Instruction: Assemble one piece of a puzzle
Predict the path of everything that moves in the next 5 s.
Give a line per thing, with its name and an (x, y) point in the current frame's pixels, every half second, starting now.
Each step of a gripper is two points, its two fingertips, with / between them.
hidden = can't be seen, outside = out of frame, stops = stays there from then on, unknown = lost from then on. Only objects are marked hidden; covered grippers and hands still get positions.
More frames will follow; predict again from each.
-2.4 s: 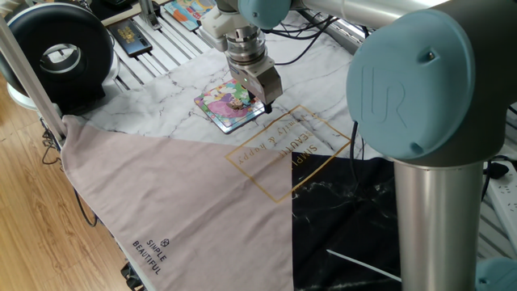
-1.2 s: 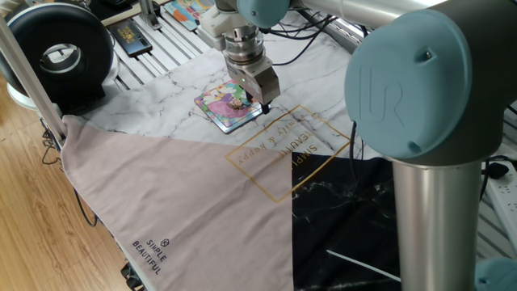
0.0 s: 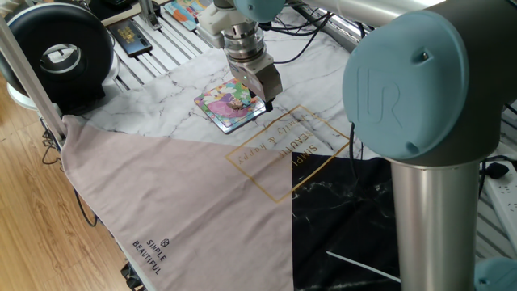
gripper: (270, 109)/(255, 97) (271, 111)/(257, 99) (270, 111)/(255, 99) (268, 112)/(254, 99) (266, 112)/(252, 99) (269, 110)/(255, 98) (267, 112)/(253, 100) (260, 117)/(246, 104) (250, 122)/(238, 109) (247, 122)/(235, 110) (246, 124)/(234, 111)

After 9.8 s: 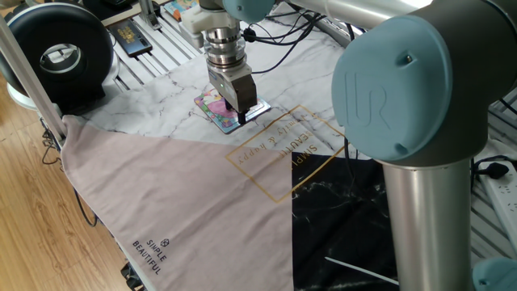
gripper: (242, 122)/(230, 109) (243, 122)/(231, 109) (242, 123)/(230, 109) (243, 122)/(231, 109) (246, 121)/(234, 108) (247, 120)/(235, 107) (250, 118)/(238, 105) stops

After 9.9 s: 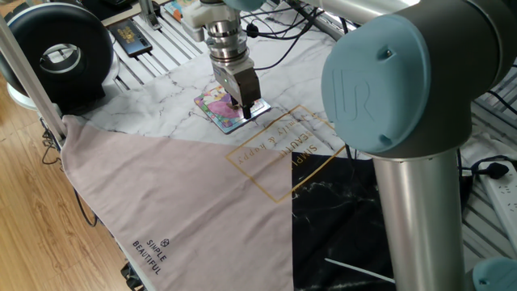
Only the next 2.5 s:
gripper: (248, 117)/(236, 105) (238, 101)/(229, 87) (224, 85)/(225, 75) (215, 79)/(220, 70) (199, 79)/(207, 71) (204, 81)/(212, 73)

